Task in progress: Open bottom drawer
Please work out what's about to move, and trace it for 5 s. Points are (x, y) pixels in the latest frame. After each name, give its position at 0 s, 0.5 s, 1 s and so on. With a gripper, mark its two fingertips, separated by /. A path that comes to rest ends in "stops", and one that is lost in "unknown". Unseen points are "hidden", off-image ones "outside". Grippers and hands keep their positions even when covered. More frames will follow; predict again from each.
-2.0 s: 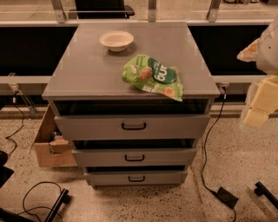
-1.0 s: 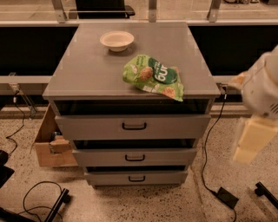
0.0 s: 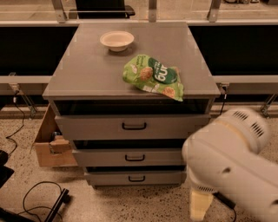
white robot gripper with yellow fingers: (196, 219)/(192, 148) (192, 220)/(187, 167) (192, 220)/(187, 168) (175, 220)/(173, 165) (158, 211)/(162, 160) (150, 205)/(155, 159) (146, 207)/(150, 163) (147, 208)/(149, 166) (148, 210)/(149, 168) (150, 211)/(149, 169) (153, 211)/(150, 170)

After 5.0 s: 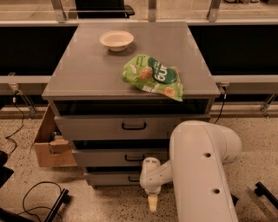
gray drawer with black handle: (136, 176) (136, 176) (136, 176) (136, 176) (136, 176) (136, 181) (136, 185) (136, 182) (136, 179) stops
white robot gripper with yellow fingers: (153, 211)/(150, 170) (157, 209)/(156, 170) (158, 205)/(159, 170) (158, 201)/(159, 169) (158, 196)/(160, 169) (159, 196)/(160, 178) (160, 195)/(160, 186) (160, 194)/(160, 180) (159, 203)/(159, 171) (159, 202)/(159, 171) (160, 196)/(159, 174)

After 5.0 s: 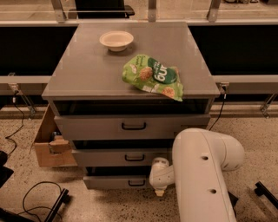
gray drawer with black handle: (136, 179) (136, 183) (136, 188) stops
white robot gripper with yellow fingers: (160, 196)/(159, 174) (163, 192)/(163, 183) (167, 201)/(166, 192) (169, 200)/(168, 192) (170, 202)/(169, 194) (171, 204)/(170, 196) (172, 205)/(171, 197) (172, 205)/(171, 197) (172, 205)/(171, 197) (172, 214)/(171, 188) (171, 220)/(170, 182)

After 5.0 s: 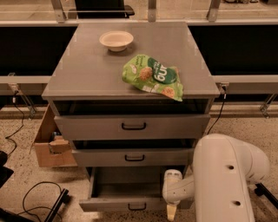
gray drawer with black handle: (136, 190) (136, 190) (136, 194) (136, 198) (136, 201) stops
white robot gripper with yellow fingers: (171, 220)/(170, 182) (172, 220)/(174, 192) (173, 220)/(174, 203) (173, 220)/(174, 213) (173, 220)/(173, 218) (172, 220)/(173, 219) (170, 220)/(171, 220) (169, 220)/(170, 220) (170, 220)/(170, 217) (170, 220)/(171, 213) (170, 220)/(171, 209)

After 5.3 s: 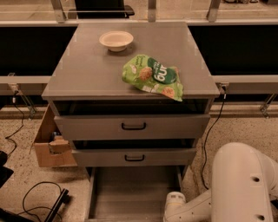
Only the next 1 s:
white robot gripper with yellow fingers: (171, 220)/(171, 206) (174, 220)/(174, 205) (180, 220)/(180, 209)

